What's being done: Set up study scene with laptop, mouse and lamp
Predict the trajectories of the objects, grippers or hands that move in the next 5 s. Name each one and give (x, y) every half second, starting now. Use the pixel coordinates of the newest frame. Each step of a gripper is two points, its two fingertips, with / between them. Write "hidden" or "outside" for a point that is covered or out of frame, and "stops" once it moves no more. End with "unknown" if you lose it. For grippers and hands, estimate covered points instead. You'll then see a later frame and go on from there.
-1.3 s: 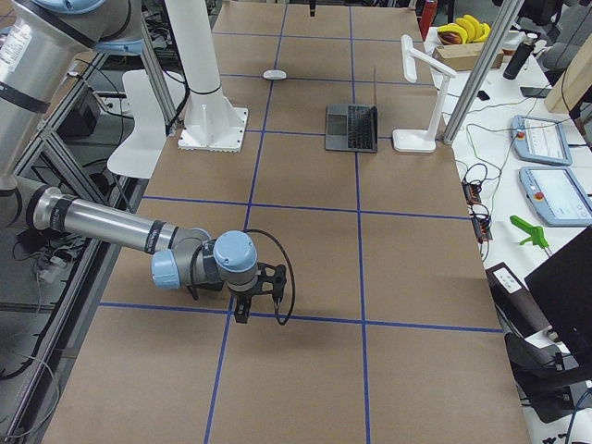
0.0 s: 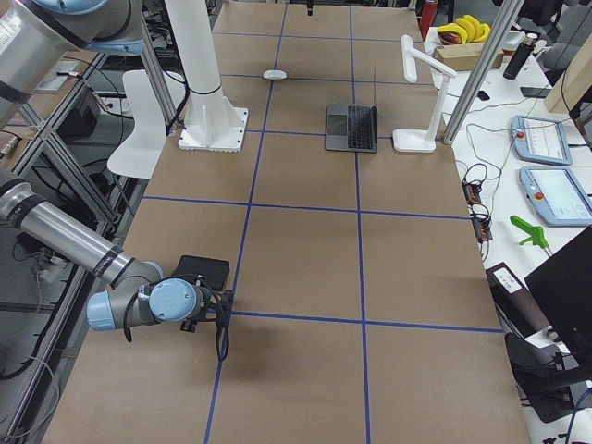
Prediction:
robot's right gripper: (205, 288)/(197, 319) (200, 286)/(193, 317) (195, 282)/(188, 313) (194, 276)/(189, 307) (198, 276)/(195, 306) (201, 273)/(199, 302) (201, 271)/(201, 300) stops

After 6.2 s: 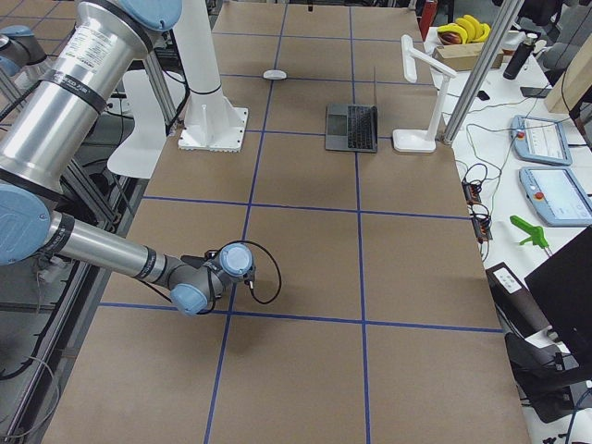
black mouse pad: (200, 273) (199, 272) (200, 270) (203, 265) (209, 255) (221, 235) (241, 217) (262, 203) (280, 189) (298, 176) (310, 167)
robot's right gripper: (206, 267)/(207, 293) (205, 271)/(206, 291) (205, 275)/(206, 287) (207, 274)/(207, 275) (213, 253)/(213, 254) (227, 227)/(227, 227) (247, 209)/(247, 209) (273, 190)/(273, 191) (290, 182)/(290, 182) (305, 174)/(305, 175) (311, 156)/(311, 157)

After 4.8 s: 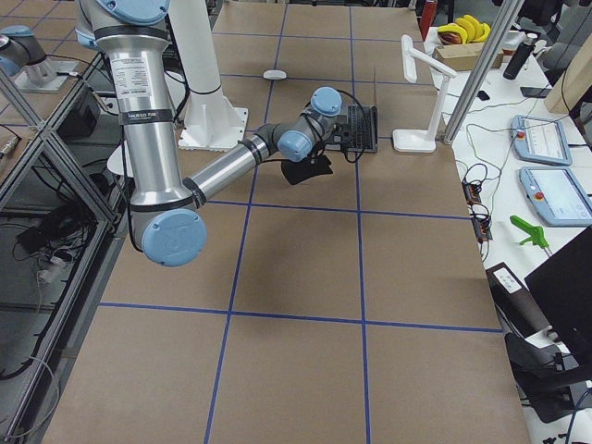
black mouse pad: (307, 168) (313, 165) (319, 161) (326, 157) (335, 151) (338, 156) (339, 164) (340, 172) stops
robot's right gripper: (309, 162)/(309, 163) (314, 153)/(314, 154) (319, 152)/(319, 152) (327, 148)/(327, 149) (336, 142)/(336, 143) (344, 137)/(344, 138) (349, 130)/(349, 138) (350, 121)/(349, 139) (350, 128)/(348, 146) (341, 145)/(340, 163) (330, 163)/(330, 182)

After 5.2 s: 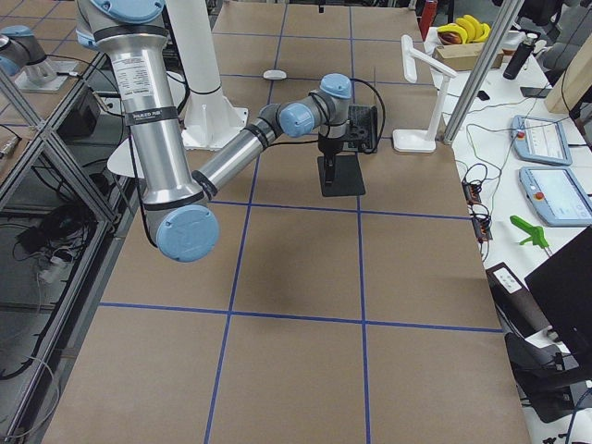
robot's left gripper: (314, 11)/(318, 19) (307, 28)/(311, 37) (300, 41)/(303, 52) (293, 58)/(294, 69) (286, 65)/(286, 77) (280, 66)/(279, 79) (276, 69)/(274, 81) (275, 72)/(274, 81) stops
robot's right gripper: (325, 172)/(326, 191) (317, 199)/(321, 219) (311, 226)/(318, 247) (306, 237)/(315, 259) (304, 240)/(313, 263) stops

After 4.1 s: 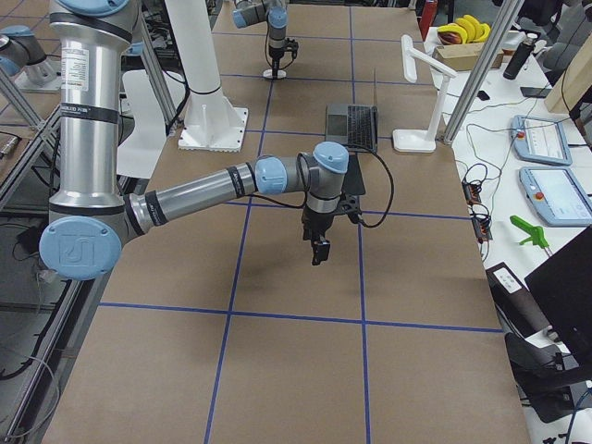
white computer mouse: (275, 75) (274, 77) (273, 78) (277, 83) (284, 89) (293, 101) (303, 112) (313, 125) (323, 137) (330, 148) (332, 153)
robot's left gripper: (274, 73)/(273, 81) (273, 73)/(272, 80) (272, 76)/(271, 83) (279, 82)/(279, 90) (284, 89)/(284, 97) (288, 99)/(289, 107) (300, 110)/(302, 118) (311, 124)/(315, 131) (321, 137)/(326, 144) (329, 147)/(335, 153) (327, 153)/(333, 160)

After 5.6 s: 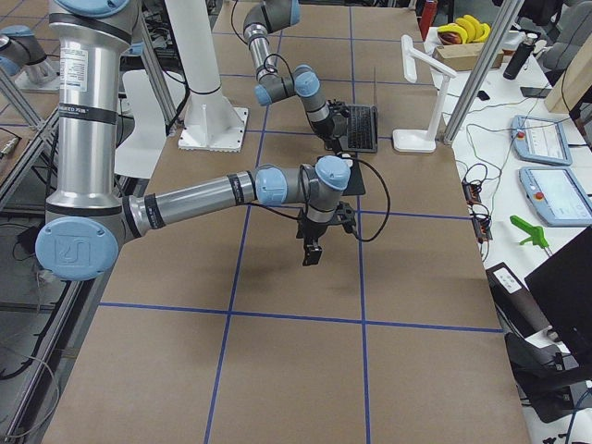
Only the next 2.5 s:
robot's left gripper: (330, 151)/(338, 159) (329, 144)/(338, 154) (322, 110)/(328, 119) (318, 70)/(322, 79) (322, 44)/(323, 54) (333, 21)/(332, 31)
robot's right gripper: (299, 239)/(306, 265) (300, 239)/(306, 264) (305, 241)/(310, 267) (311, 254)/(314, 282) (318, 258)/(319, 286) (323, 256)/(323, 284)

